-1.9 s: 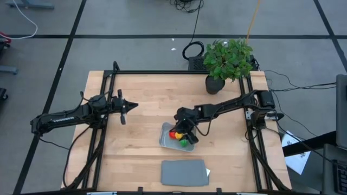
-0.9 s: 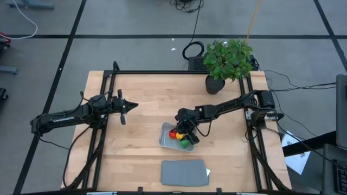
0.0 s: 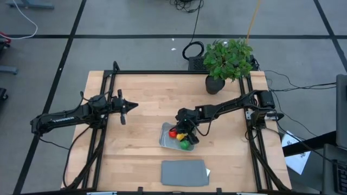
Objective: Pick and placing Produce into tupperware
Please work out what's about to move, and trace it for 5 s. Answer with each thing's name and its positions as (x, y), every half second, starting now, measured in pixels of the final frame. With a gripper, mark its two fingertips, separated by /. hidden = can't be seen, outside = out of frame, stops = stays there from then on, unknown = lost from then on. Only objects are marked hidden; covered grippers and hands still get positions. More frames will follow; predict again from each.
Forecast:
robot's left gripper: (138, 105)/(139, 105) (138, 105)/(139, 105) (138, 105)/(139, 105) (138, 105)/(139, 106) (138, 105)/(139, 105) (138, 105)/(139, 105) (138, 105)/(139, 105) (140, 106)/(140, 107) (143, 108)/(143, 109) (151, 112)/(151, 112) (158, 112)/(158, 113)
robot's right gripper: (180, 141)/(176, 134) (180, 136)/(177, 129) (179, 133)/(179, 132) (180, 132)/(180, 132) (189, 116)/(189, 116) (201, 116)/(201, 116) (207, 113)/(207, 113) stops

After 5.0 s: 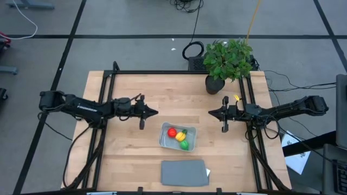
robot's left gripper: (158, 112)/(158, 113) (165, 116)/(165, 116) (167, 121)/(167, 122) (167, 123)/(167, 124) (166, 125)/(166, 126) (166, 125)/(166, 126) (162, 116)/(162, 117) (151, 114)/(151, 115) (146, 107)/(147, 107) (142, 99)/(142, 99) (139, 105)/(139, 105)
robot's right gripper: (208, 113)/(208, 113) (208, 114)/(208, 114) (208, 114)/(208, 114) (208, 114)/(208, 114) (208, 114)/(208, 114) (208, 114)/(208, 114) (208, 113)/(208, 113) (212, 112)/(212, 112) (214, 111)/(214, 111) (217, 110)/(217, 110) (217, 110)/(217, 110)

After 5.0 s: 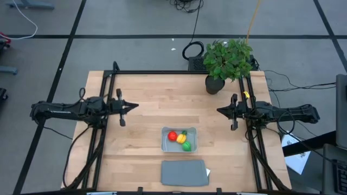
robot's left gripper: (139, 105)/(139, 105) (137, 110)/(137, 110) (135, 113)/(135, 113) (134, 114)/(134, 114) stops

